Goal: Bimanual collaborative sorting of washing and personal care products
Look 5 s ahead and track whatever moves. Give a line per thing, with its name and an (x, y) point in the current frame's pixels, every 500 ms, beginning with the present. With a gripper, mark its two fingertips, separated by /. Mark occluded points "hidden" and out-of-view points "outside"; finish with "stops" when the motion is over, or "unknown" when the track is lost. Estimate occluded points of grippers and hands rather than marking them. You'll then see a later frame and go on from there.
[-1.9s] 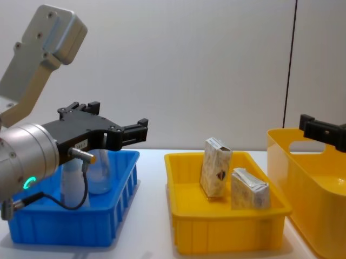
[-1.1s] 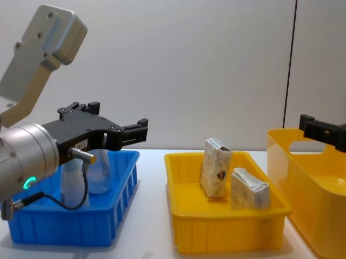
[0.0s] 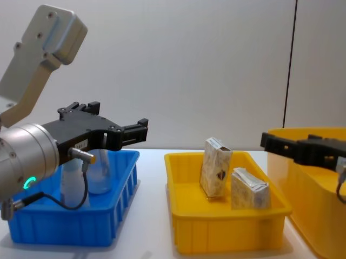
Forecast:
cream patterned carton: (250, 200) (250, 200) (250, 200) (250, 200) (247, 200) (244, 200) (241, 200) (247, 194) (254, 185) (267, 164) (285, 132)
right gripper: (264, 140)/(312, 140) (254, 168)/(288, 170) (244, 187)/(271, 184) (238, 193)/(263, 189) (236, 192)/(256, 188) (234, 192)/(250, 188) (232, 191)/(244, 187) (240, 182)/(252, 179) (249, 166)/(261, 163) (262, 136)/(275, 133) (282, 103)/(294, 99)

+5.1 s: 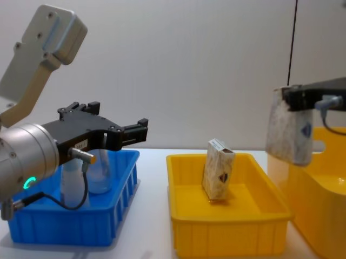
cream patterned carton: (289, 126) (337, 117) hidden hidden hidden hidden hidden hidden hidden hidden hidden
right gripper: (285, 97)/(297, 92) (335, 84)/(345, 81) outside outside outside outside outside outside outside outside (322, 102)/(345, 103)

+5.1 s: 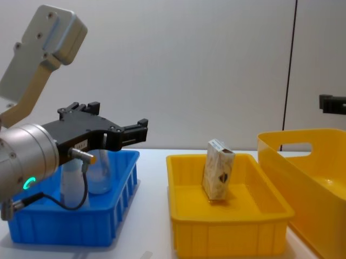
blue and white facial cleanser tube: (75, 174) (75, 174) (75, 174) (75, 174) (75, 174) (75, 174) (75, 174) (75, 174) (69, 173) (67, 169) (69, 164)
left gripper: (95, 107)/(144, 125) (83, 107)/(132, 126) (71, 116)/(121, 133) (58, 125)/(109, 139) (48, 129)/(99, 141) (48, 135)/(99, 148) (50, 140)/(99, 154) (48, 144)/(94, 159) (51, 153)/(85, 163) (57, 155)/(80, 160) (62, 149)/(81, 153)

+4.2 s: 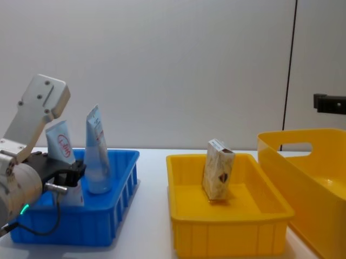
blue and white facial cleanser tube: (65, 172) (68, 167) (70, 162) (73, 153) (78, 132) (89, 112) (103, 96) (121, 83) (148, 76) (188, 77) (210, 78)
left gripper: (54, 159)/(80, 165) (59, 152)/(81, 157) (64, 146)/(81, 150) (70, 136)/(83, 139) (76, 116)/(88, 118) (87, 97)/(99, 99) (102, 81)/(113, 83) (122, 68)/(132, 71) (152, 61)/(161, 63) (191, 59)/(202, 62) (215, 59)/(226, 62)

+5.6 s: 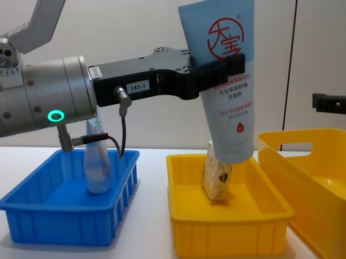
right gripper: (315, 101)/(345, 101) (307, 101)/(345, 100) (293, 104)/(330, 97) (287, 101)/(315, 95) (291, 101)/(310, 96) (294, 104)/(308, 97) (284, 108)/(291, 101) (267, 111)/(279, 102) (250, 113)/(266, 102) (234, 116)/(252, 103) (221, 118)/(238, 106)

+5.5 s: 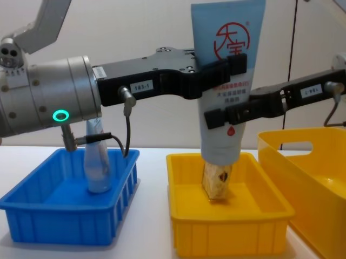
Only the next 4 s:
blue and white facial cleanser tube: (225, 81) (223, 81) (221, 80) (223, 78) (239, 74) (266, 67) (291, 66) (316, 67) (341, 67)
left gripper: (232, 60)/(243, 64) (230, 59)/(241, 62) (228, 57)/(248, 64) (222, 52)/(256, 69) (220, 51)/(258, 72) stops
right gripper: (208, 120)/(223, 108) (204, 117)/(211, 110) (203, 114)/(210, 108) (207, 112)/(215, 106) (224, 108)/(230, 102) (248, 102)/(253, 97) (276, 98)/(282, 94) (305, 96)/(311, 91) (334, 93)/(341, 89)

